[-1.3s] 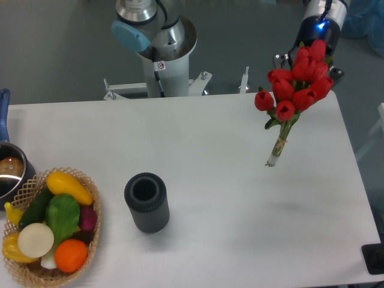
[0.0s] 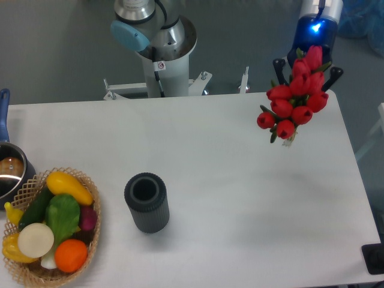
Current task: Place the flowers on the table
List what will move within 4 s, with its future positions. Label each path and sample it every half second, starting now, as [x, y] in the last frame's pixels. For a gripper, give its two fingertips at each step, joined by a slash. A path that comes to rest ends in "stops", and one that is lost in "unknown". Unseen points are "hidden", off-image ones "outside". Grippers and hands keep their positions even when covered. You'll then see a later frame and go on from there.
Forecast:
red tulip bouquet: [295, 99] [287, 118] [274, 137] [260, 155] [254, 165] [252, 171] [254, 173] [256, 175] [257, 176]
robot gripper: [298, 100]/[306, 102] [293, 106]/[301, 107] [282, 124]/[289, 126] [270, 143]/[276, 145] [264, 153]/[271, 156] [263, 156]/[273, 160] [266, 150]/[286, 158] [270, 143]/[299, 156] [272, 139]/[308, 154]

